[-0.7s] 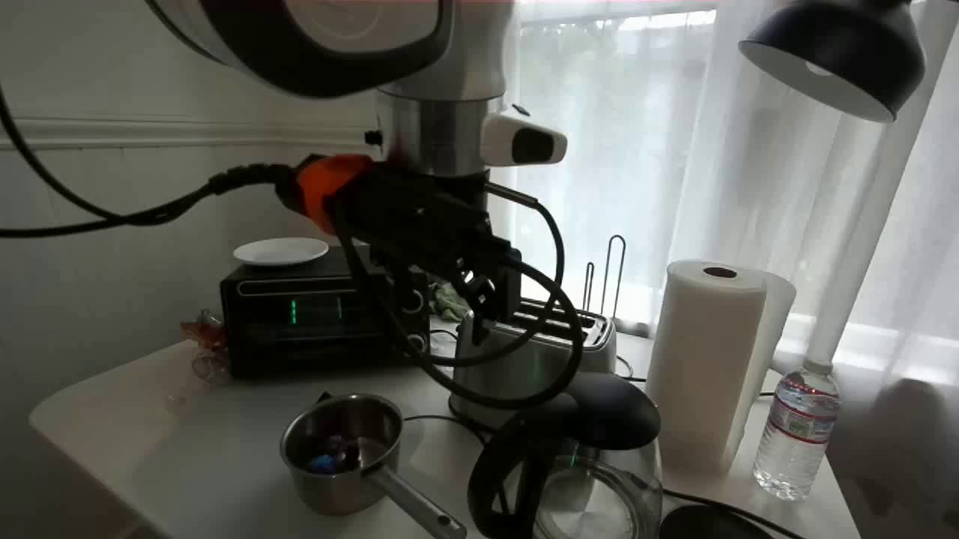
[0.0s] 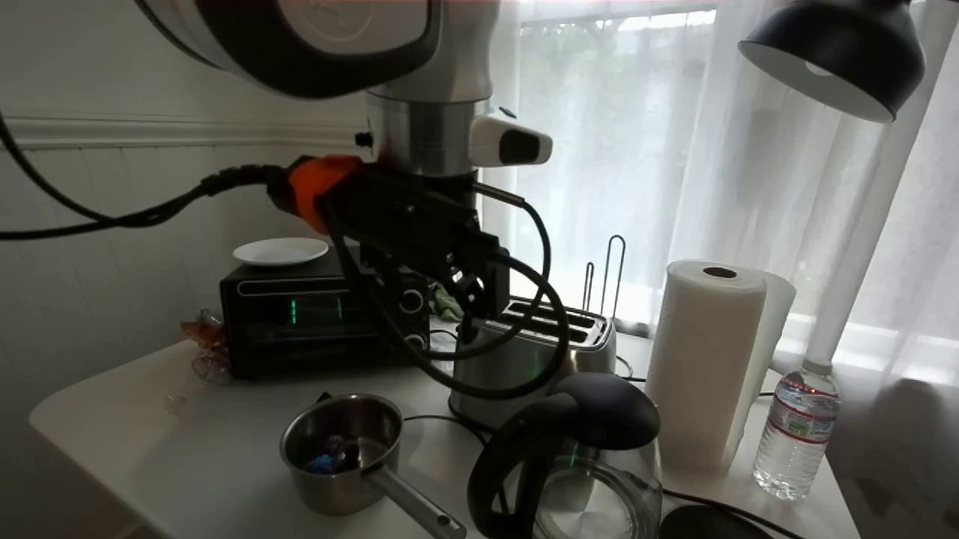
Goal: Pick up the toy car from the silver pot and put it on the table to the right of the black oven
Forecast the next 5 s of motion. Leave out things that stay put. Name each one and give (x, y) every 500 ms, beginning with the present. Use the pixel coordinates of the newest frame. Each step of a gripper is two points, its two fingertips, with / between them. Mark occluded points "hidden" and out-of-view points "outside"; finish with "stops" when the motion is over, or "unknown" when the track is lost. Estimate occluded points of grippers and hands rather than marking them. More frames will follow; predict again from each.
blue and red toy car: (328, 457) (328, 457) (328, 457) (328, 457) (328, 457) (328, 457) (328, 457) (328, 457) (328, 459) (340, 433) (354, 403)
gripper: (468, 339)/(399, 307) (380, 356)/(310, 335) (351, 386)/(279, 374) (357, 418)/(287, 412) (359, 427)/(289, 421) (362, 435)/(295, 431) (363, 444)/(303, 442) (360, 452)/(311, 451) (353, 451)/(317, 450) (349, 448)/(329, 448) (371, 406)/(351, 405)

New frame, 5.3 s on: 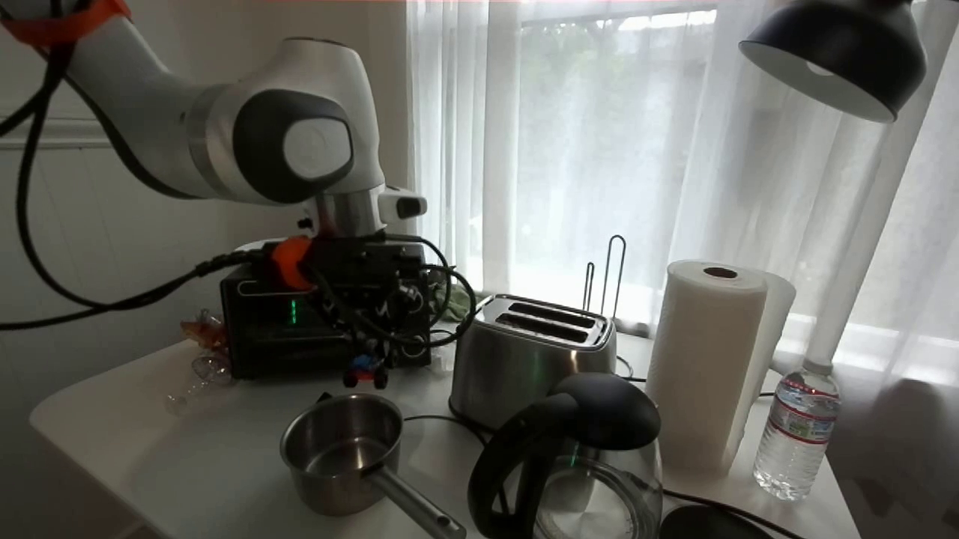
blue and red toy car: (366, 371) (384, 324) (409, 292) (432, 292) (455, 292) (471, 295) (473, 306) hidden hidden hidden hidden
gripper: (382, 355)/(362, 354) (401, 310)/(382, 310) (421, 279)/(404, 280) (464, 249)/(450, 251) (476, 268)/(463, 269) (481, 282)/(469, 281) (485, 291)/(473, 290) (484, 314)/(472, 313) (495, 315)/(468, 315) (501, 294)/(463, 293) (498, 264)/(459, 262)

